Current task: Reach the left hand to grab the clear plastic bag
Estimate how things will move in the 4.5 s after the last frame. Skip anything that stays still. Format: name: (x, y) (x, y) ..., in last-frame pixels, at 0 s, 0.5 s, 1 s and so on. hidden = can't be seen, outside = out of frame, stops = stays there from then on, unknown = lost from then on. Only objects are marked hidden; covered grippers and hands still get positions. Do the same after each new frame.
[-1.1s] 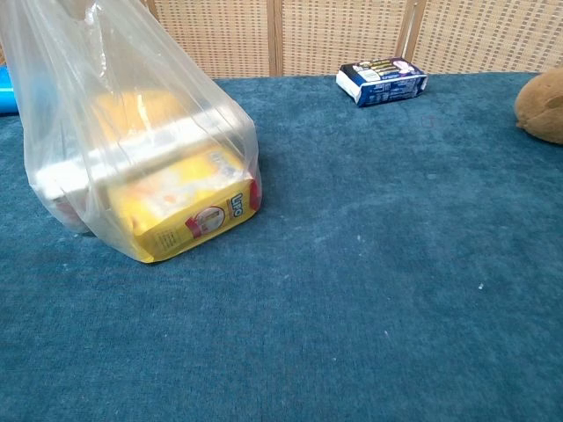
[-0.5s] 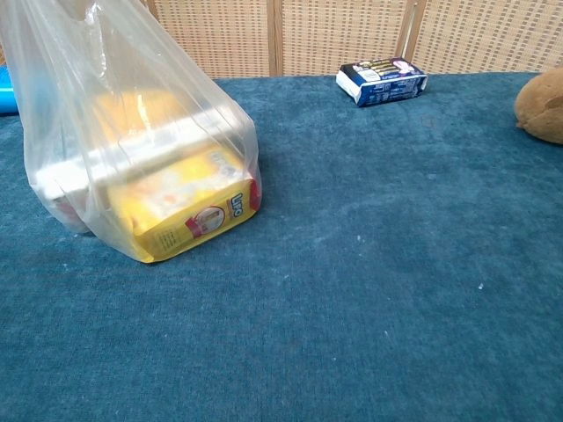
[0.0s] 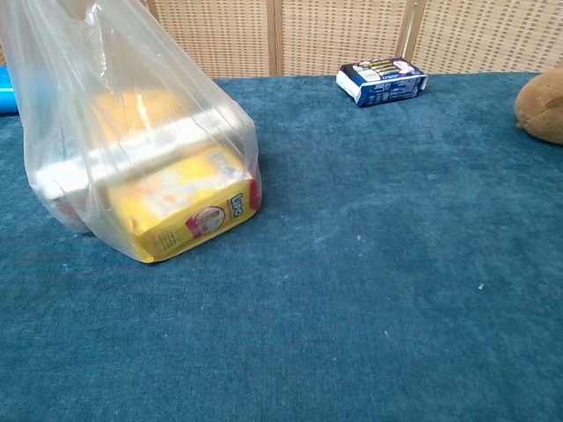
clear plastic bag with groceries: (134, 136) (134, 136) (134, 136) (134, 136) (135, 136) (138, 136) (140, 135) (144, 131) (151, 96) (200, 67)

